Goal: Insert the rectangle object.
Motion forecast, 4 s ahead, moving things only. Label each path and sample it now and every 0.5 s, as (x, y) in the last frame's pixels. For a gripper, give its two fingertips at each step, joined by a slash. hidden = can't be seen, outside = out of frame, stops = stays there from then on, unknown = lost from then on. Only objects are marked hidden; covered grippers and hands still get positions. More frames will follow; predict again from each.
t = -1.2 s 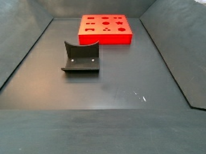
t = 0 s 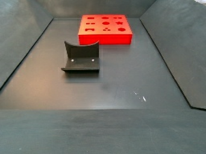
purple rectangular peg: hidden (93, 1) (89, 4) (89, 6) (89, 7) (90, 8) (91, 9) (91, 12) (91, 14)
robot gripper: outside outside outside outside (85, 1)/(93, 1) (86, 2)/(94, 2) (86, 4)/(95, 4) (86, 8)/(95, 8) (87, 11)/(95, 11)

